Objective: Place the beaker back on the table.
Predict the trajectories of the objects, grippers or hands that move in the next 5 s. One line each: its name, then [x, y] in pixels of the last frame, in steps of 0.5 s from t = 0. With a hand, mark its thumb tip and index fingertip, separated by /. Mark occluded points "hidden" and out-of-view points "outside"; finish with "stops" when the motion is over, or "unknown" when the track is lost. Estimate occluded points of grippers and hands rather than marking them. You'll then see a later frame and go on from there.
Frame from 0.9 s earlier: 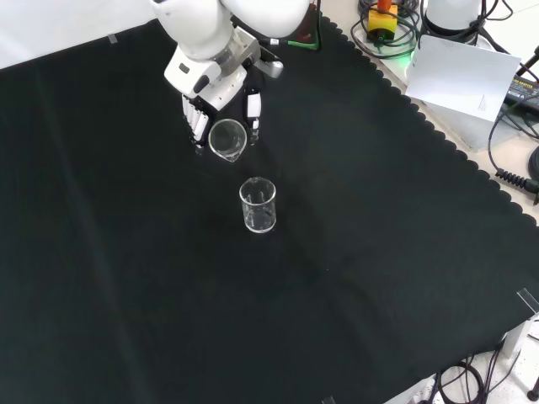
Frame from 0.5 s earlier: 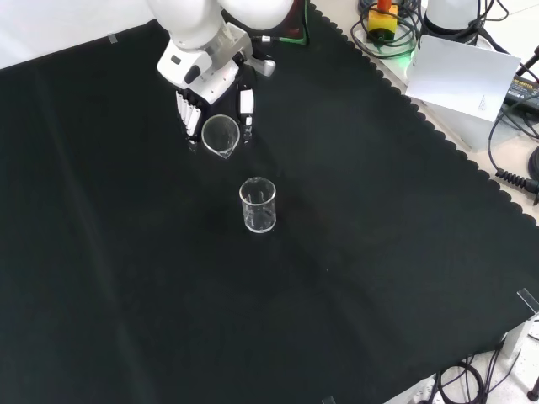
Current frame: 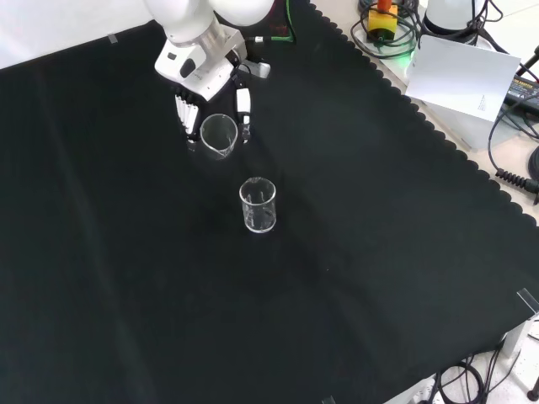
clear glass beaker: [218, 137] [220, 146] [220, 153] [220, 159] [219, 163] [218, 167] [218, 169] [217, 169] stops
white robot hand: [245, 141]/[192, 149] [246, 148]/[195, 157] [245, 154]/[196, 163] [244, 160]/[197, 168] [243, 164]/[196, 172] [242, 168]/[195, 176] [242, 170]/[195, 177] [241, 170]/[195, 177] [241, 168]/[194, 175] [239, 165]/[192, 172] [237, 162]/[186, 169]

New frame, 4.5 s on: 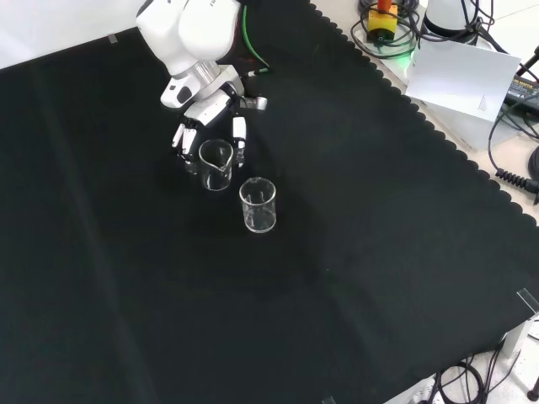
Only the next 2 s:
white robot hand: [239, 165]/[192, 172] [237, 162]/[186, 169] [236, 160]/[180, 167] [235, 148]/[177, 153] [236, 137]/[176, 140]

